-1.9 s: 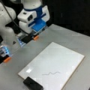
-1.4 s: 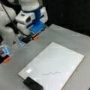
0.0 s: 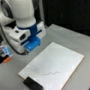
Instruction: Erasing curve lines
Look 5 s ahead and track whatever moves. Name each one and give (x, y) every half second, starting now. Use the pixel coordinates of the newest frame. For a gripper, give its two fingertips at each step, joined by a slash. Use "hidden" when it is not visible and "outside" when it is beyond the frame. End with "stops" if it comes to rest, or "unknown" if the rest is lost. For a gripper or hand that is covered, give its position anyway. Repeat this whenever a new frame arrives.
gripper: (27, 54)/(38, 46) (25, 63)/(36, 54) (24, 72)/(35, 62) (23, 76)/(34, 66) (25, 80)/(35, 69) (26, 82)/(36, 71) (26, 84)/(36, 73) (27, 88)/(36, 76) (28, 88)/(37, 78) outside/(36, 79) (27, 88)/(36, 78)

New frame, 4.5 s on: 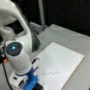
black whiteboard eraser: (33, 85) (33, 85) (33, 85) (33, 85) (33, 85) (34, 85) (33, 82) (30, 76) (31, 71) (34, 69) (36, 69)
gripper: outside/(36, 79) (27, 88)/(36, 78) (28, 88)/(37, 78) (28, 88)/(37, 78) outside/(37, 79) (31, 88)/(36, 81) (31, 87)/(36, 81) (24, 76)/(31, 71) (25, 70)/(32, 65) (29, 67)/(36, 63) (31, 68)/(39, 65)

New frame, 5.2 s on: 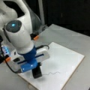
black whiteboard eraser: (36, 70) (38, 70) (40, 70) (41, 72) (42, 73) (41, 75) (41, 76) (42, 77) (43, 76) (46, 74) (48, 73)
gripper: (32, 68)/(39, 65) (33, 68)/(40, 65) (36, 69)/(43, 66) (37, 71)/(44, 68) (37, 72)/(44, 68) (36, 73)/(43, 70) (37, 75)/(43, 72) (37, 75)/(44, 72) (39, 74)/(45, 71) (42, 73)/(48, 69) (44, 72)/(50, 69)

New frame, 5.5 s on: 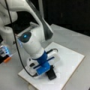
black whiteboard eraser: (50, 73) (53, 72) (55, 72) (59, 72) (62, 71) (65, 71) (65, 70) (63, 70) (56, 71) (49, 72) (44, 73)
gripper: (46, 72)/(52, 68) (48, 71)/(55, 67) (51, 71)/(57, 67) (55, 71)/(61, 67) (58, 70)/(64, 67) (60, 70)/(66, 66) (61, 69)/(67, 65) (59, 69)/(66, 66) (53, 67)/(60, 64) (44, 69)/(52, 65) (38, 73)/(45, 67)

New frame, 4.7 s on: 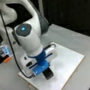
black whiteboard eraser: (46, 72) (42, 74) (39, 76) (36, 77) (36, 77) (36, 77) (36, 78) (35, 81) (35, 83) (36, 84) (36, 84)
gripper: (41, 71)/(48, 66) (37, 74)/(43, 68) (31, 78)/(37, 72) (31, 78)/(37, 72) (31, 78)/(37, 72) (31, 78)/(37, 72) (31, 79)/(36, 73) (30, 83)/(36, 76) (31, 86)/(36, 79) (31, 86)/(36, 79) (32, 87)/(37, 80)

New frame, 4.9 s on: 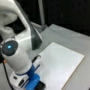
black whiteboard eraser: (36, 84) (34, 85) (33, 86) (34, 86) (33, 87) (33, 87) stops
gripper: (32, 86)/(37, 79) (30, 88)/(36, 81) (28, 88)/(34, 82) (30, 88)/(36, 81) (30, 88)/(35, 82) (28, 88)/(34, 82) (31, 87)/(36, 80) (29, 88)/(35, 82) (29, 88)/(35, 82) outside/(37, 80) (25, 86)/(36, 76)

